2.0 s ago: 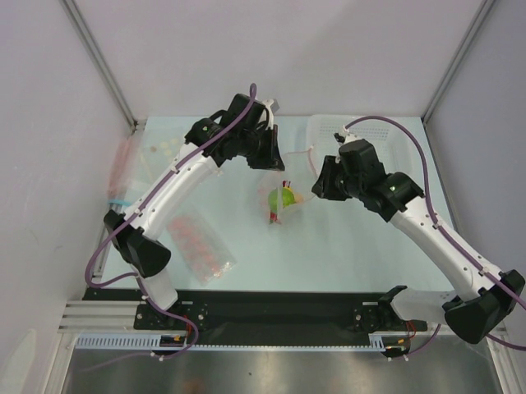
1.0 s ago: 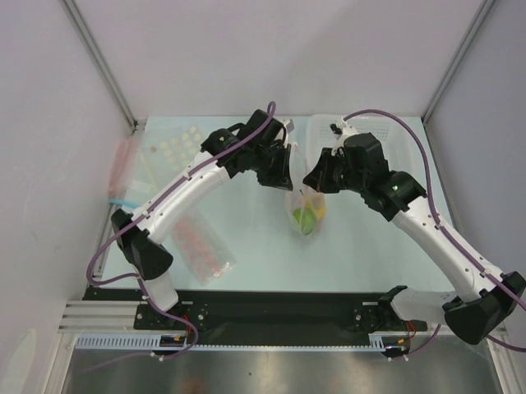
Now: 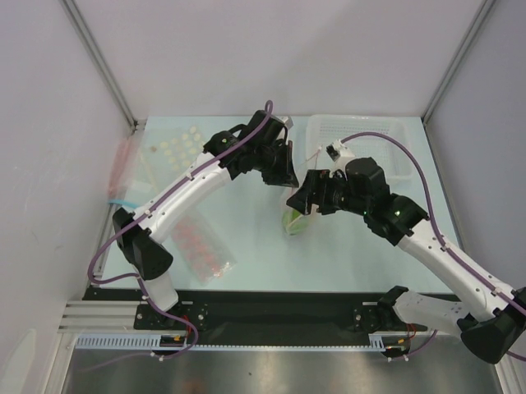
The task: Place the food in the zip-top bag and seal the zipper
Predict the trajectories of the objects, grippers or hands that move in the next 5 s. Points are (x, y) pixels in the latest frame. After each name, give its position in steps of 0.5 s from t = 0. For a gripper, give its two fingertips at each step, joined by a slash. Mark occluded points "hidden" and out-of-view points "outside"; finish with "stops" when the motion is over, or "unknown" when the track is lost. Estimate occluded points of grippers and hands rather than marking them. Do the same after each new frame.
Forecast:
clear zip-top bag with pink zipper: (301, 197) (292, 201) (294, 202) (301, 204) (308, 207) (309, 223) (301, 225) (299, 225) (293, 215) (301, 220) (305, 221)
green round vegetable: (295, 220) (293, 223) (299, 222) (304, 227) (309, 231) (315, 249) (311, 250) (308, 247) (304, 231) (314, 235) (320, 235)
yellow pear: (298, 205) (289, 208) (291, 208) (295, 211) (299, 216) (302, 234) (296, 237) (292, 234) (289, 215) (293, 225) (296, 231)
beige egg: hidden hidden (301, 203) (306, 206) (311, 210) (311, 227) (306, 227) (303, 225) (300, 208) (306, 216) (308, 220)
red chili pepper: hidden hidden hidden hidden hidden hidden (287, 225) (280, 222) (279, 206) (274, 217) (272, 228)
robot's left gripper: (298, 185)/(298, 185) (306, 187)/(306, 187) (285, 179)/(308, 174) (264, 166)/(284, 166) (273, 161)/(285, 178) (285, 161)/(284, 183) (284, 179)/(281, 189) (286, 188)/(286, 188) (289, 192)/(289, 192) (297, 198)/(297, 198) (297, 199)/(297, 199)
robot's right gripper: (288, 201)/(309, 198) (294, 197)/(306, 195) (308, 192)/(308, 192) (314, 187)/(314, 187) (319, 197)/(319, 197) (317, 217)/(317, 217) (313, 219)/(313, 219) (313, 217)/(313, 217) (306, 208)/(314, 196) (294, 186)/(302, 178) (301, 182)/(308, 174)

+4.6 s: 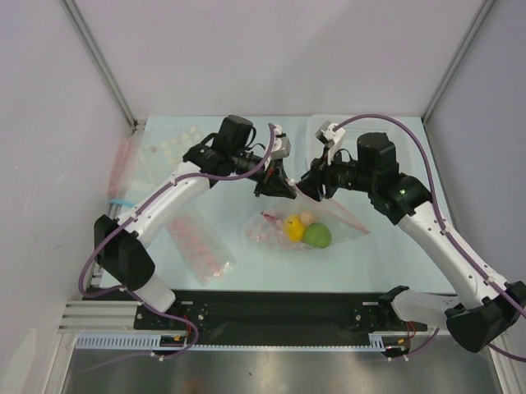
clear zip-top bag with pink zipper: (302, 221) (305, 222) (303, 226) (302, 225) (302, 224) (303, 223) (298, 218) (289, 208) (279, 195) (276, 191) (298, 186)
green round vegetable: (317, 236) (320, 235) (317, 236) (317, 235) (317, 233) (318, 235) (316, 231) (301, 229) (291, 218) (290, 213) (314, 206)
yellow pear: (294, 228) (295, 232) (292, 235) (291, 233) (290, 231) (292, 230) (291, 223) (281, 217) (274, 207) (272, 202) (296, 196)
beige egg: (307, 218) (308, 220) (304, 222) (304, 221) (303, 219) (306, 220) (305, 216) (294, 210) (287, 199) (285, 195) (307, 187)
red chili pepper: (273, 220) (272, 230) (268, 235) (268, 233) (268, 231) (270, 228) (271, 217) (265, 203) (260, 196) (258, 191) (280, 195)
robot's left gripper: (297, 197)/(297, 197) (297, 200)/(297, 200) (297, 203)/(297, 203) (297, 203)/(297, 203) (297, 203)/(297, 203) (297, 202)/(297, 202) (295, 193)/(295, 193) (282, 173)/(282, 173) (268, 161)/(268, 161) (270, 157)/(270, 157) (273, 140)/(291, 148)
robot's right gripper: (294, 186)/(301, 178) (303, 183)/(310, 173) (295, 188)/(300, 177) (293, 192)/(296, 183) (293, 191)/(295, 184) (293, 189)/(294, 187) (302, 192)/(303, 191) (316, 206)/(317, 205) (326, 220)/(327, 219) (326, 216)/(327, 215) (331, 183)/(355, 180)

